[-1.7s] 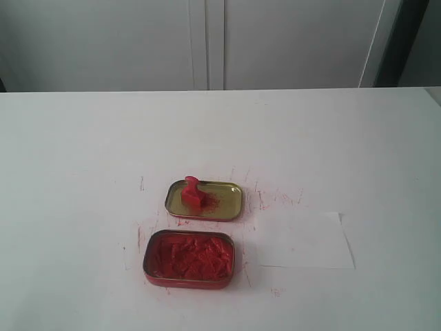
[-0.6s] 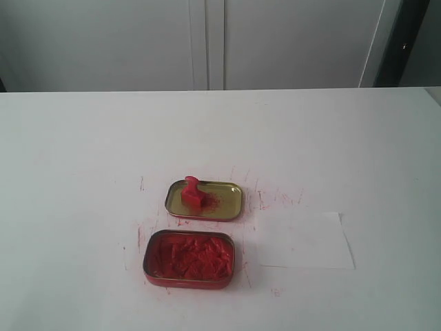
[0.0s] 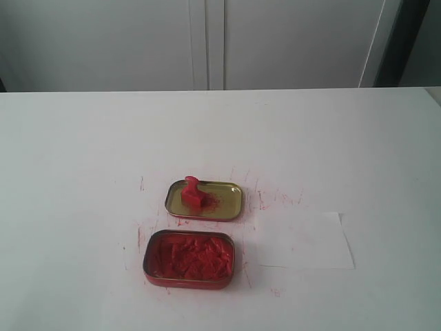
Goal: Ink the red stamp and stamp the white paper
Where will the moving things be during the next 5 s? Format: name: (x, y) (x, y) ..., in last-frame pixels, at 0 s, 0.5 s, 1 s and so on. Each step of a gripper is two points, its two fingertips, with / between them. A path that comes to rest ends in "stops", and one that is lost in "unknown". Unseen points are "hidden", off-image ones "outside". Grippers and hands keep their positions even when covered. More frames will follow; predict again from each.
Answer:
robot's right gripper: outside outside outside outside outside outside (384, 192)/(384, 192) (303, 182)/(303, 182) (258, 171)/(258, 171) (224, 170)/(224, 170) (188, 170)/(188, 170)

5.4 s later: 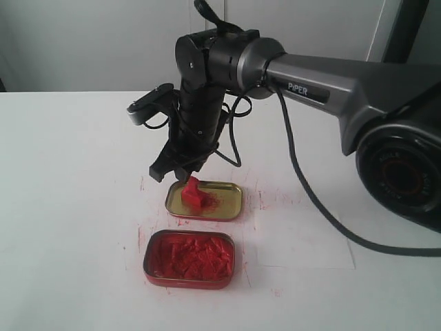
red stamp: (193, 194) (193, 194) (193, 194) (193, 194) (195, 193) (198, 173) (184, 214) (186, 249) (189, 254) stops
robot's right gripper: (181, 182)/(193, 170) (183, 183)/(196, 171) (187, 196)/(199, 184) (192, 196)/(199, 189) (195, 195)/(199, 190) (195, 176)/(201, 171) (182, 216)/(188, 210) (186, 251)/(191, 243) (187, 263)/(191, 255) (190, 269)/(194, 261) (185, 261)/(190, 254)

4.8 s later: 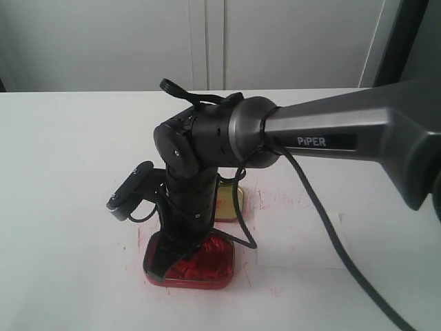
red stamp: (189, 254) (187, 253) (182, 245) (187, 247) (193, 252) (190, 249) (188, 245) (188, 246) (189, 243) (187, 235) (179, 249)
red ink paste tin: (189, 259) (189, 260) (187, 248) (194, 252) (198, 260) (196, 255) (195, 251) (194, 251) (196, 248) (194, 242) (184, 254)
robot's right gripper: (188, 266)/(192, 258) (184, 258)/(190, 251) (181, 244)/(187, 237) (188, 247)/(194, 241) (193, 255)/(199, 248) (194, 250)/(199, 244) (188, 240)/(193, 233) (191, 248)/(196, 241) (192, 244)/(197, 238) (189, 235)/(195, 229) (179, 250)/(185, 245)

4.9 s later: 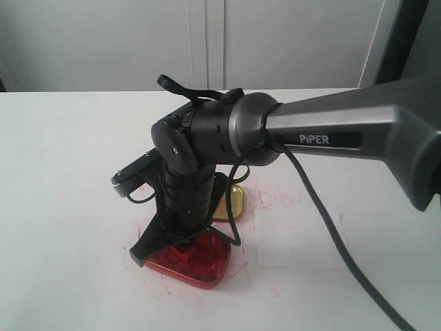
red stamp: (181, 249) (172, 247) (170, 246) (174, 244) (178, 242) (179, 240) (187, 230) (216, 235) (298, 223) (298, 226) (298, 231)
red ink paste tin: (186, 254) (174, 252) (170, 250) (174, 246) stops
robot's right gripper: (180, 248)/(186, 242) (167, 248)/(174, 243) (163, 246)/(170, 241) (168, 243)/(175, 239) (175, 242)/(183, 239) (173, 241)/(180, 237) (172, 231)/(179, 226) (208, 242)/(215, 237) (293, 225)/(300, 222) (296, 227)/(303, 224) (295, 238)/(302, 235)

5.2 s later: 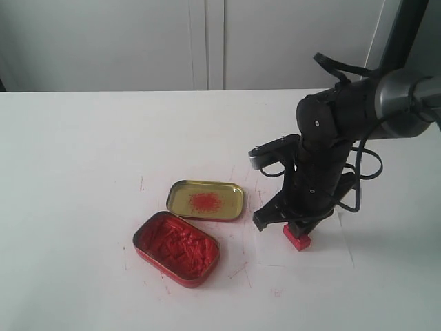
red stamp: (298, 233) (298, 233) (298, 233) (298, 233) (297, 231) (293, 221) (292, 222) (292, 224) (293, 228) (291, 219) (284, 200)
white paper: (302, 239) (302, 239) (302, 239) (302, 239) (300, 237) (294, 227) (292, 228) (290, 230) (292, 236) stops
robot's right gripper: (296, 243)/(303, 240) (297, 247)/(303, 244) (296, 248)/(302, 245) (295, 246)/(301, 243) (292, 235)/(299, 232) (288, 222)/(295, 220) (289, 227)/(295, 226) (290, 224)/(296, 223) (288, 229)/(294, 229) (286, 225)/(292, 225) (284, 202)/(290, 202)

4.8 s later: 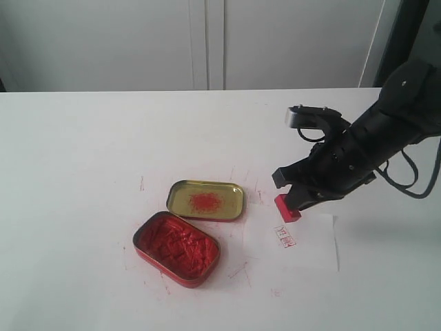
red stamp: (291, 205) (275, 192) (259, 178) (256, 173) (262, 173) (268, 174) (272, 175) (276, 177) (280, 179) stops
robot's right gripper: (286, 207)/(293, 206) (273, 189)/(279, 190) (251, 176)/(256, 177) (255, 174)/(260, 177) (249, 172)/(252, 176) (261, 168)/(265, 173) (267, 170)/(270, 174) (266, 167)/(278, 180) (290, 159)/(304, 174) (301, 177)/(301, 177) (332, 174)/(332, 174)

